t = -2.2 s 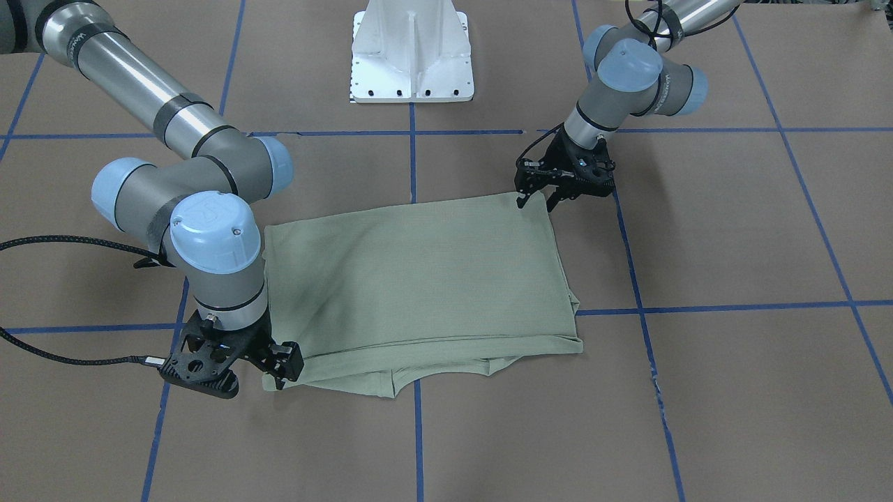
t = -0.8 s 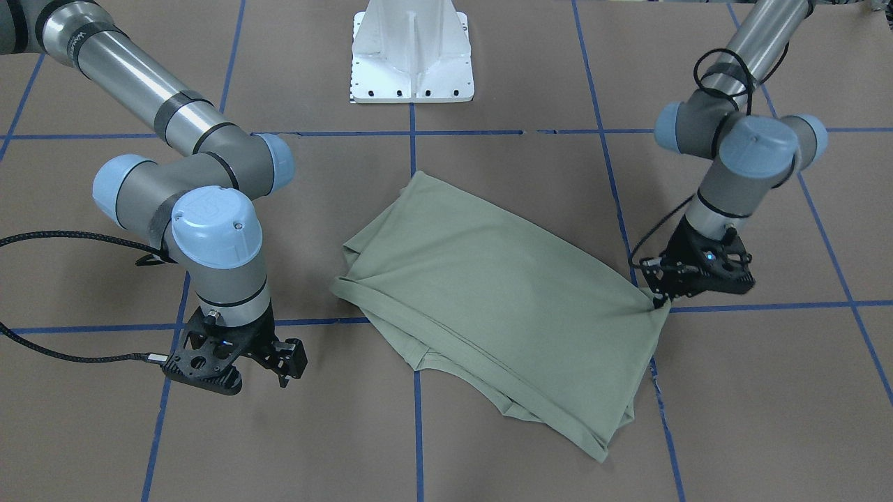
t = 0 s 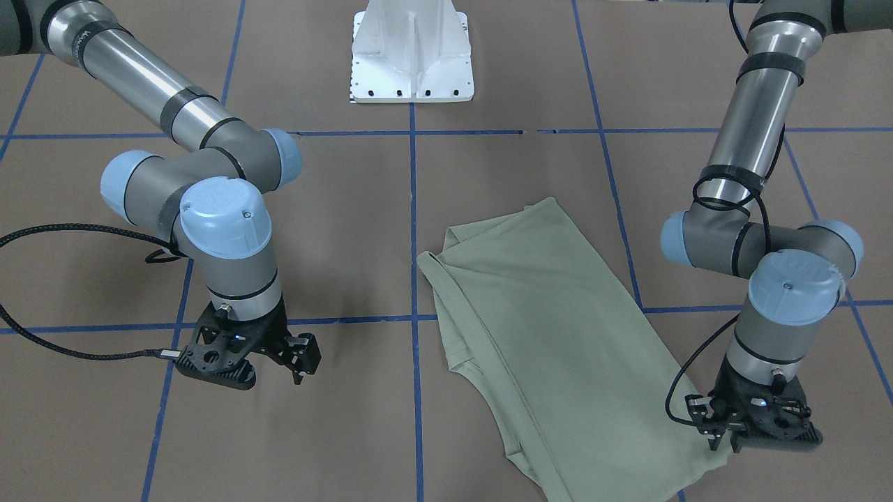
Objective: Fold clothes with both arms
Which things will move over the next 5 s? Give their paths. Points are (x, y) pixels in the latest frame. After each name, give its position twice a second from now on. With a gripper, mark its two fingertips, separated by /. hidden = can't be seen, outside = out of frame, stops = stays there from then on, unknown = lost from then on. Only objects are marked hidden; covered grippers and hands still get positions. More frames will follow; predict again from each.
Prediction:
green shirt: (572, 361) (572, 361) (572, 361) (572, 361) (572, 361) (572, 361) (572, 361) (569, 359) (547, 349) (497, 334) (460, 321)
robot's left gripper: (727, 447)/(716, 446) (750, 424)/(690, 414) (753, 413)/(693, 401) (754, 410)/(695, 398) stops
robot's right gripper: (298, 378)/(242, 365) (391, 361)/(334, 353) (461, 348)/(407, 345) (479, 351)/(434, 351) (474, 352)/(435, 352) (470, 351)/(436, 352) (460, 353)/(448, 353) (461, 349)/(460, 349) (417, 308)/(416, 308) (367, 270)/(366, 270) (329, 244)/(328, 244)

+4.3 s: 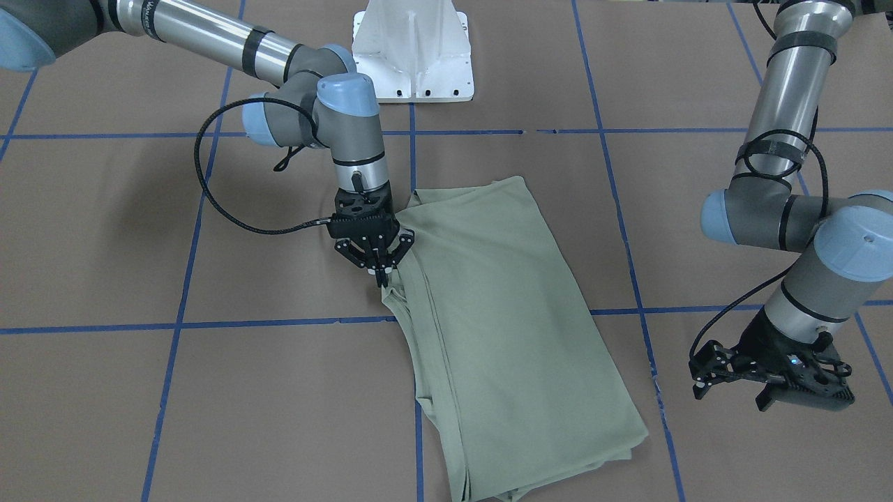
green shirt: (509, 339) (473, 325) (436, 312) (430, 310) (430, 310) (430, 310) (430, 310) (425, 311) (416, 312) stops
robot's left gripper: (755, 407)/(696, 395) (754, 407)/(696, 395) (752, 406)/(694, 393) (751, 405)/(693, 393) (751, 403)/(694, 391) (753, 401)/(696, 389) (753, 401)/(696, 389) (753, 401)/(696, 389) (752, 401)/(694, 388) (750, 400)/(693, 388) (732, 391)/(677, 378)
robot's right gripper: (383, 285)/(382, 285) (337, 246)/(336, 246) (323, 244)/(317, 244) (351, 236)/(316, 237) (383, 211)/(333, 216) (375, 210)/(329, 218) (366, 205)/(322, 214) (347, 207)/(303, 215) (299, 220)/(253, 229) (268, 219)/(219, 228) (257, 227)/(205, 237)

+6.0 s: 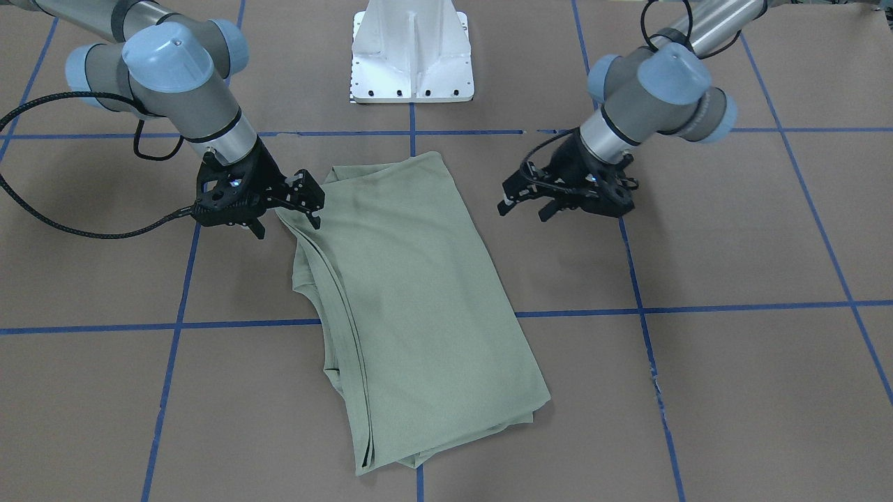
robot's left gripper: (536, 218)/(498, 212) (479, 177)/(443, 178) (459, 165)/(425, 168) (454, 164)/(421, 167) (448, 165)/(416, 167) (444, 163)/(415, 165) (434, 165)/(421, 166) (430, 165)/(429, 165) stops
robot's right gripper: (316, 227)/(266, 236) (319, 226)/(269, 235) (318, 226)/(269, 235) (316, 227)/(267, 235) (316, 227)/(266, 235) (314, 227)/(265, 236) (311, 228)/(262, 235) (323, 209)/(280, 202) (342, 172)/(306, 155) (345, 189)/(307, 173) (334, 211)/(294, 195)

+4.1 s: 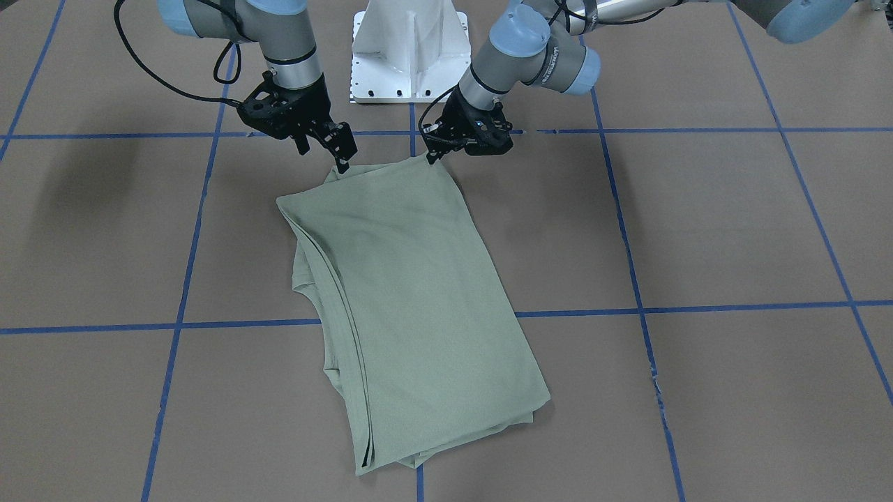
green shirt: (413, 311) (413, 311) (413, 311) (413, 311) (413, 311) (413, 308) (413, 302) (413, 297) (407, 283) (400, 268) (395, 258)
robot's left gripper: (430, 162)/(429, 163) (429, 160)/(428, 160) (428, 159)/(427, 159) (427, 158)/(426, 158) (427, 158)/(426, 158) (426, 157)/(425, 157) (424, 154)/(423, 154) (427, 143)/(426, 143) (440, 76)/(439, 75) (444, 110)/(442, 110) (468, 215)/(466, 215)
robot's right gripper: (343, 172)/(307, 155) (345, 193)/(306, 177) (333, 212)/(294, 196) (329, 218)/(291, 201) (332, 219)/(296, 203) (329, 221)/(313, 212) (332, 213)/(325, 209) (331, 187)/(328, 186) (329, 104)/(326, 103) (330, 124)/(327, 122) (345, 221)/(341, 219)

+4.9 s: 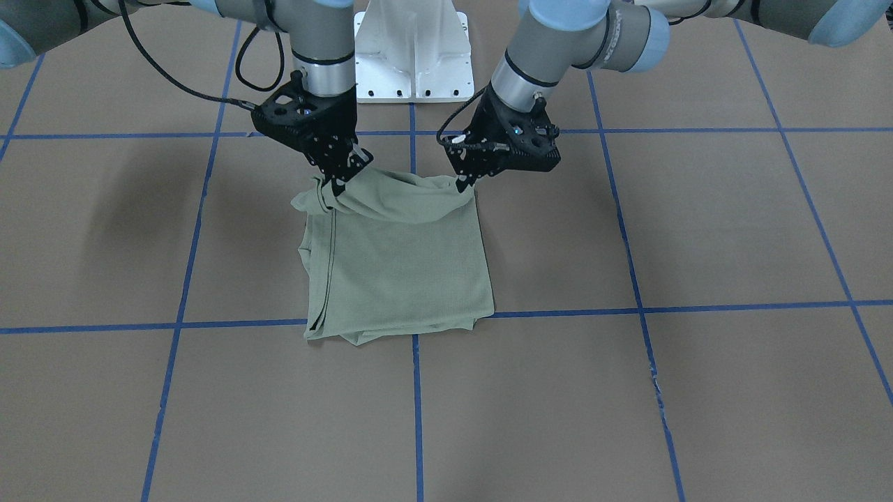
green shirt: (395, 257) (395, 262) (395, 267) (395, 272) (395, 272) (392, 276) (385, 285) stops
robot's left gripper: (461, 190)/(459, 190) (479, 264)/(478, 264) (485, 274)/(476, 274) (540, 284)/(492, 278) (569, 291)/(520, 281) (570, 291)/(521, 280) (570, 290)/(521, 280) (567, 287)/(519, 279) (515, 266)/(468, 262) (474, 265)/(426, 265) (468, 262)/(420, 264)
robot's right gripper: (337, 193)/(334, 191) (353, 283)/(350, 281) (353, 305)/(340, 299) (378, 299)/(331, 284) (404, 254)/(355, 249) (390, 269)/(342, 267) (358, 328)/(306, 321) (337, 373)/(280, 361) (309, 395)/(247, 387) stops

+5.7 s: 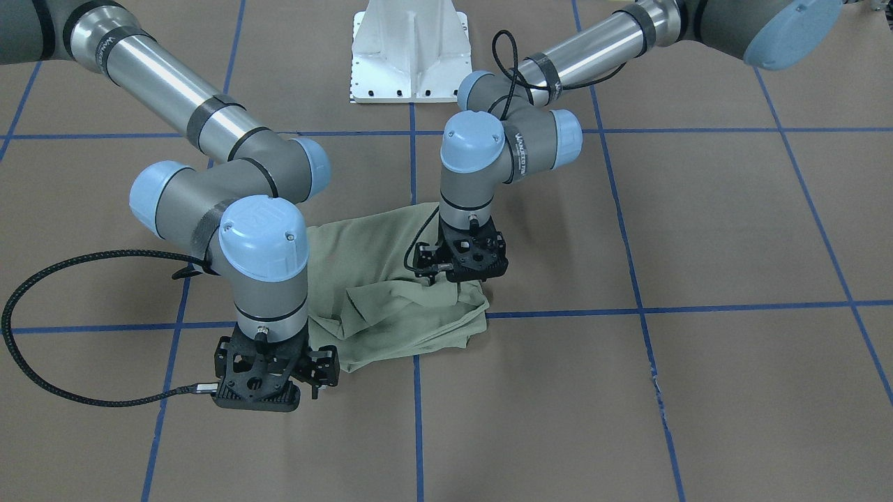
robot's left gripper: (478, 279)/(431, 285) (520, 336)/(473, 352) (565, 367)/(513, 380) (579, 364)/(526, 371) (580, 363)/(527, 370) (581, 363)/(529, 369) (583, 362)/(531, 368) (584, 358)/(531, 364) (583, 348)/(530, 350) (665, 329)/(605, 320) outside/(824, 298)
robot's right gripper: (312, 393)/(250, 389) (312, 391)/(249, 387) (352, 348)/(293, 345) (384, 306)/(336, 299) (378, 308)/(346, 298) (371, 309)/(351, 302) (356, 323)/(354, 322) (346, 364)/(344, 364) (349, 381)/(314, 371) (274, 373)/(206, 370) (56, 335)/outside

